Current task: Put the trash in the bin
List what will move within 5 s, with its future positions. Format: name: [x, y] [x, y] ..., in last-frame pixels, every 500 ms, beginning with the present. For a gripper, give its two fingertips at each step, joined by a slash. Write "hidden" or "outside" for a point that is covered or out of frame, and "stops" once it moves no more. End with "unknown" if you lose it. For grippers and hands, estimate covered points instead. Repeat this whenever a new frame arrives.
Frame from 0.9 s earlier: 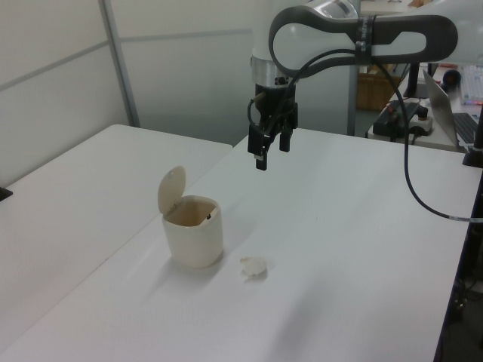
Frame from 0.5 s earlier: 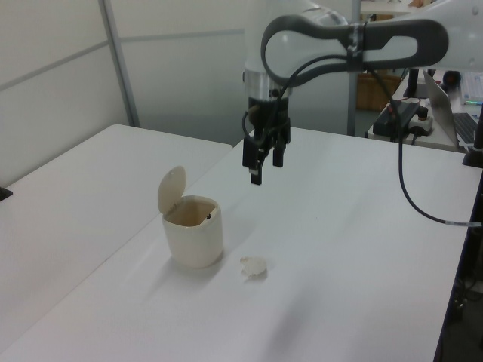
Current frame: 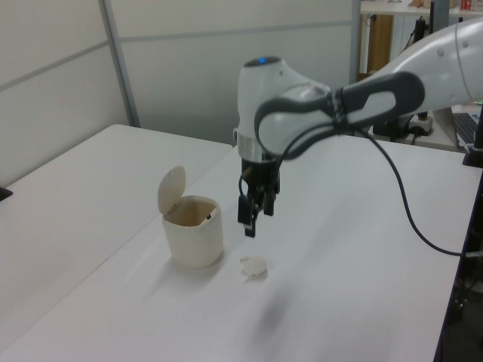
crumpled white paper: [254, 266] [254, 266] [250, 263] [240, 237] [217, 196] hidden hidden hidden hidden hidden hidden
gripper: [268, 215]/[250, 235] [266, 249]/[252, 272] [259, 262]/[250, 280] [242, 242]/[237, 252] [222, 189]/[216, 197] [203, 197]/[192, 208] [217, 191]/[197, 211] [266, 164]/[246, 183] [289, 150]/[268, 169] [289, 145]/[268, 164] [289, 144]/[267, 163]

